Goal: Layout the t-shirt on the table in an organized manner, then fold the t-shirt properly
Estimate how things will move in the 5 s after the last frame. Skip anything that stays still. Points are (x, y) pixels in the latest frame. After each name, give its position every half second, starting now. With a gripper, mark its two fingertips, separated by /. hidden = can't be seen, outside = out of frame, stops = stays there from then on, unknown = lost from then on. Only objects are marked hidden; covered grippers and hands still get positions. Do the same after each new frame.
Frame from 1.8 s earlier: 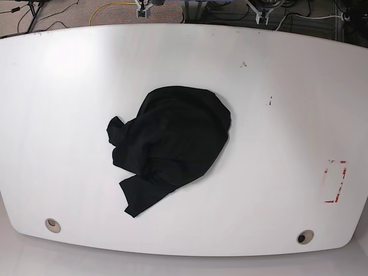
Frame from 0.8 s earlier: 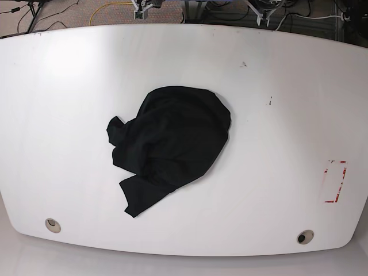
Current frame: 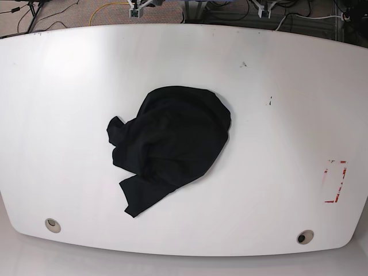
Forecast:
robot's left gripper: (259, 3)/(255, 3) outside outside outside (312, 11)/(307, 11) (318, 41)/(313, 40) (323, 74)/(302, 72) (324, 97)/(303, 95) (323, 101)/(302, 99) stops
robot's right gripper: (151, 6)/(149, 5) outside outside outside outside (124, 29)/(120, 30) (122, 69)/(100, 71) (153, 92)/(132, 101) (196, 89)/(180, 106) (199, 87)/(187, 105) (208, 87)/(198, 104)

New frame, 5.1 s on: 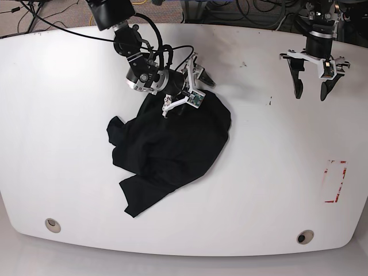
black t-shirt: (169, 142) (168, 144) (166, 150) (177, 160) (191, 174) (205, 187) (206, 187) (207, 187) (198, 189) (188, 191) (192, 204)
robot's left gripper: (322, 100)/(301, 98) (322, 100)/(301, 98) (316, 99)/(294, 97) (300, 105)/(278, 102) (282, 111)/(261, 106) (271, 126)/(250, 122) (262, 136)/(243, 134) (242, 139)/(223, 135) (233, 140)/(231, 139) (265, 149)/(263, 149) (307, 183)/(304, 183)
robot's right gripper: (210, 88)/(199, 105) (202, 103)/(201, 104) (207, 125)/(206, 127) (218, 195)/(216, 197) (221, 254)/(219, 257) outside outside outside outside outside outside

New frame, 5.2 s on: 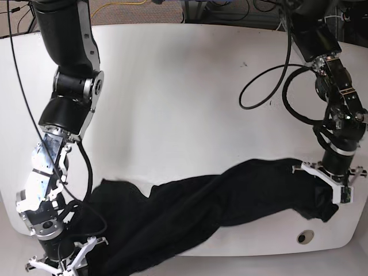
black t-shirt: (195, 210) (224, 239) (215, 180) (221, 123) (224, 111) stops
robot's left gripper: (322, 206)/(320, 206) (363, 227)/(360, 227) (338, 171)/(336, 171) (335, 112)/(333, 112) (342, 101)/(340, 101) (349, 100)/(335, 99) stops
robot's right gripper: outside outside (69, 209)/(67, 209) (88, 128)/(86, 128) (97, 103)/(96, 104) (113, 103)/(83, 106) (119, 119)/(88, 122) (152, 137)/(123, 144) (142, 157)/(115, 162) (141, 148)/(115, 152) (135, 152)/(109, 153)

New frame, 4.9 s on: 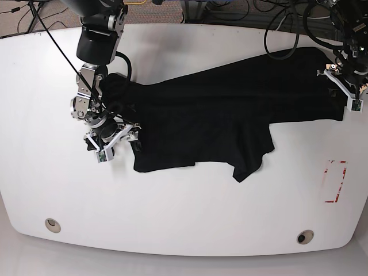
robot's left gripper: (350, 100)/(333, 98) (349, 100)/(332, 98) (349, 100)/(332, 98) (349, 100)/(333, 98) (349, 101)/(333, 99) (363, 119)/(339, 120) (366, 124)/(342, 128) (362, 122)/(341, 127) (351, 119)/(330, 123) (341, 117)/(336, 118) (339, 116)/(339, 117)
robot's right gripper: (138, 151)/(113, 153) (138, 147)/(113, 149) (148, 151)/(123, 152) (154, 158)/(138, 158) (146, 157)/(146, 157) stops

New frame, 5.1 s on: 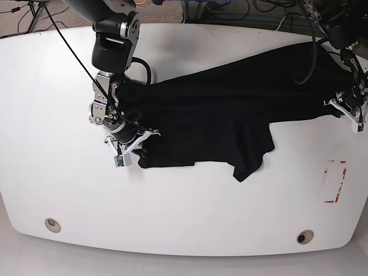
black t-shirt: (231, 106) (236, 113) (253, 155) (253, 227) (209, 231) (156, 196) (139, 199) (139, 199) (140, 198) stops
robot's left gripper: (339, 117)/(338, 117) (344, 139)/(343, 139) (365, 189)/(364, 189) outside outside outside outside (356, 201)/(355, 201) (259, 170)/(254, 168) (217, 161)/(200, 157) (197, 167)/(181, 166)
robot's right gripper: (145, 155)/(145, 155) (137, 166)/(137, 166) (117, 211)/(116, 211) outside outside outside outside outside (77, 259)/(76, 260) (79, 250)/(79, 250) (79, 245)/(78, 245)

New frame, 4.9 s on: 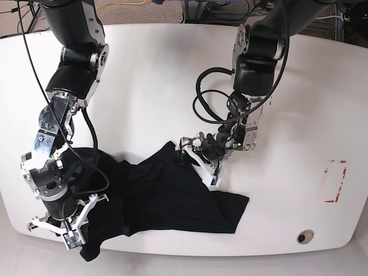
black t-shirt: (141, 197) (141, 197) (141, 197) (144, 196) (155, 190) (177, 174) (221, 170) (233, 199) (217, 227) (203, 239) (204, 239)
robot's left gripper: (197, 164)/(181, 163) (195, 171)/(180, 174) (181, 165)/(180, 165) (178, 164)/(178, 164) (244, 181)/(244, 181) (312, 186)/(311, 186) (356, 208)/(355, 208) outside outside outside outside
robot's right gripper: (81, 245)/(80, 245) (72, 244)/(71, 244) (74, 241)/(73, 241) (74, 241)/(73, 241) (75, 234)/(75, 234) (92, 223)/(91, 223) (93, 229)/(92, 229) outside outside outside outside

